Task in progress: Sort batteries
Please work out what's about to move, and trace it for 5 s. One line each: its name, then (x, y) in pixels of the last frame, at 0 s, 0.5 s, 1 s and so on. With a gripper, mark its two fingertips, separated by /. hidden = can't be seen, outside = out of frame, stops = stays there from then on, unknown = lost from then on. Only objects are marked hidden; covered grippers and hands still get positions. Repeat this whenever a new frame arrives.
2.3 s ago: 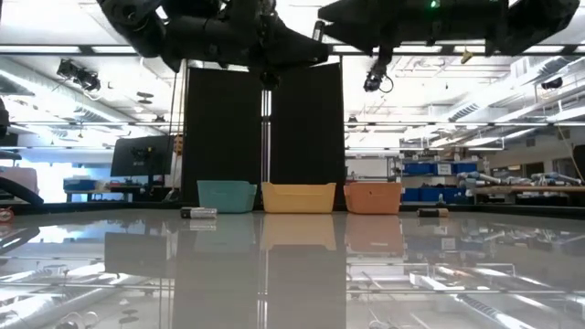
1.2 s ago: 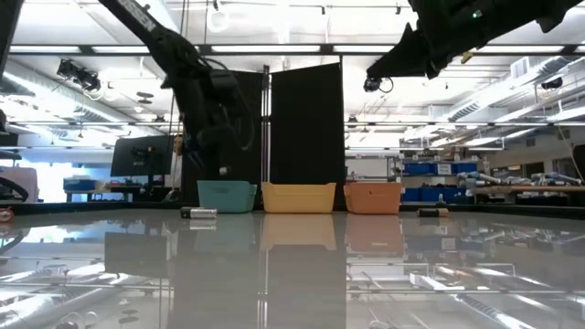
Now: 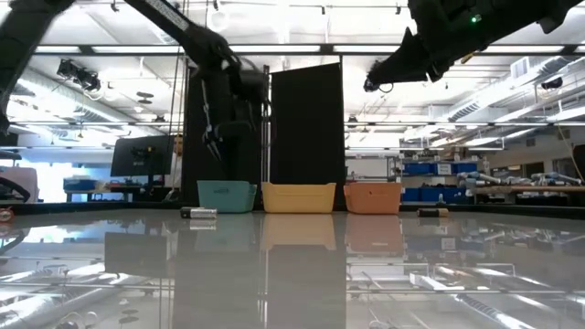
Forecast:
copper and black battery: hidden hidden hidden hidden hidden hidden (388, 169) (316, 170) (310, 193) hidden hidden
robot's left gripper: (227, 174)/(230, 174) (233, 110)/(233, 109) (226, 112)/(226, 112) (233, 105)/(233, 105) (233, 106)/(233, 106) (242, 98)/(242, 98) (265, 100)/(265, 100) (266, 96)/(266, 96) (266, 97)/(266, 97) (266, 98)/(266, 98) (249, 114)/(249, 114)
robot's right gripper: (371, 79)/(373, 82) (397, 110)/(397, 111) (487, 155)/(487, 157) outside outside (569, 210)/(570, 210) (369, 164)/(371, 165) (307, 168)/(308, 167) (312, 202)/(312, 201) (312, 199)/(311, 196) (305, 165)/(305, 165)

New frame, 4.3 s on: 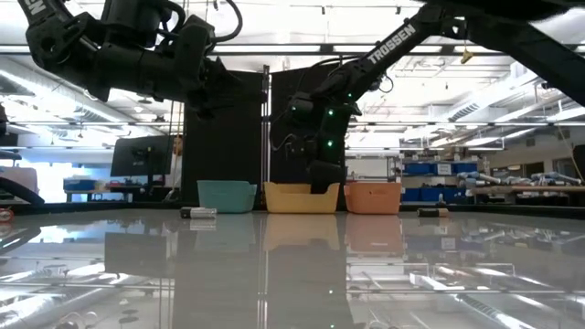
red and silver battery: (193, 210) (193, 210) (193, 210) (193, 210) (193, 210) (193, 210) (193, 210) (211, 192) (285, 107) (301, 62) (315, 58)
robot's left gripper: (266, 98)/(266, 98) (261, 104)/(261, 104) (220, 137)/(220, 137) (188, 171)/(188, 170) (185, 199)/(179, 199) (185, 218)/(179, 219) (197, 218)/(193, 219) (196, 216)/(195, 216) (290, 101)/(290, 98) (303, 68)/(302, 64) (314, 60)/(314, 57)
robot's right gripper: (313, 205)/(313, 203) (307, 162)/(307, 161) (315, 162)/(315, 162) (346, 146)/(346, 146) (345, 144)/(345, 145) (346, 144)/(346, 144) (347, 145)/(347, 145) (368, 160)/(367, 160) (335, 103)/(336, 105) (314, 54)/(318, 65) (309, 38)/(312, 50)

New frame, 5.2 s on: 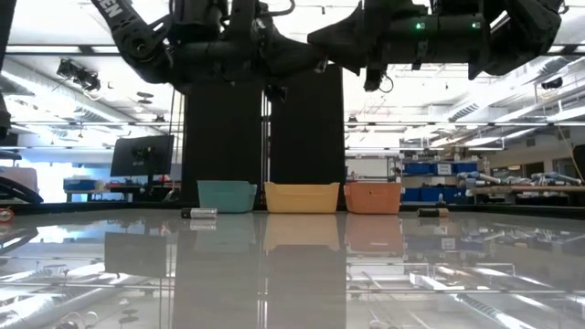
red and silver battery: (324, 57) (324, 58) (326, 56) (342, 98) (357, 141) (365, 182) hidden hidden hidden hidden hidden
robot's left gripper: (325, 57)/(325, 53) (326, 60)/(326, 54) (325, 77)/(325, 69) (321, 98)/(322, 92) (317, 111)/(319, 106) stops
robot's right gripper: (310, 39)/(312, 47) (310, 41)/(311, 46) (313, 39)/(315, 44) (330, 37)/(332, 40) (360, 139)/(363, 139) (360, 184)/(360, 183) (368, 197)/(368, 196) (366, 200)/(366, 199) (364, 202)/(364, 200) (362, 201)/(363, 199) (365, 194)/(365, 193)

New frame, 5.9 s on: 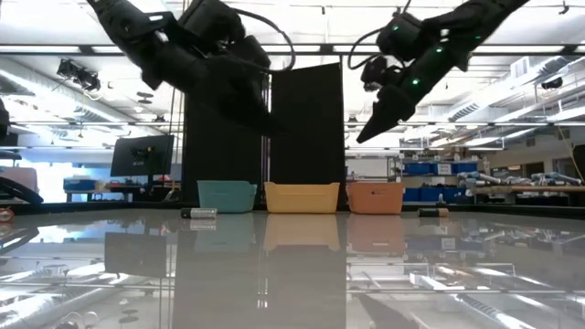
silver and black battery: hidden hidden hidden hidden hidden hidden hidden (80, 143) (154, 132) hidden hidden
robot's left gripper: (293, 135)/(291, 132) (148, 168)/(134, 159) outside outside outside outside outside outside (155, 143)/(158, 141) (212, 134)/(214, 134) (226, 181)/(227, 181)
robot's right gripper: (359, 141)/(359, 141) (361, 136)/(361, 136) (357, 130)/(357, 130) (352, 123)/(352, 123) (352, 122)/(352, 122) (352, 122)/(352, 122) (352, 123)/(352, 123) (352, 122)/(352, 122) (355, 130)/(355, 130) (352, 121)/(352, 121) (351, 114)/(351, 114)

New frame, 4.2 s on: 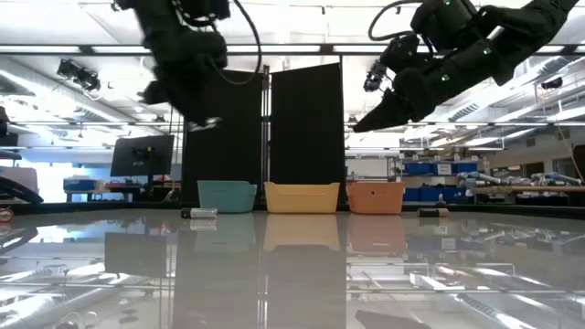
robot's left gripper: (197, 129)/(199, 127) (221, 150)/(223, 149) (232, 191)/(233, 191) (233, 201)/(234, 201) (232, 201)/(235, 202) (233, 198)/(235, 199) (231, 190)/(233, 191) (240, 161)/(240, 161) (261, 120)/(261, 120) (257, 115)/(257, 115) (256, 119)/(256, 119)
robot's right gripper: (356, 130)/(356, 130) (353, 120)/(353, 120) (351, 112)/(351, 112) (350, 111)/(351, 111) (350, 111)/(351, 111) (348, 106)/(349, 107) (348, 106)/(350, 108) (352, 114)/(352, 114) (339, 85)/(339, 85) (377, 157)/(377, 157) (426, 178)/(426, 178)

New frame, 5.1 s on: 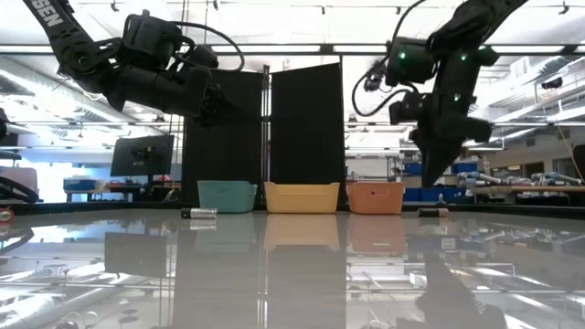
copper and black battery: (432, 213) (432, 213) (432, 213) (429, 213) (429, 213) (415, 210) (378, 203) (340, 196) (318, 192) hidden hidden
robot's right gripper: (428, 184)/(427, 184) (434, 204)/(430, 201) (435, 213)/(432, 211) (433, 214)/(430, 213) (433, 216)/(430, 214) (421, 200)/(420, 199) (339, 135)/(340, 136) (307, 164)/(307, 163) (323, 203)/(323, 202) (326, 201)/(326, 200) (319, 177)/(319, 177)

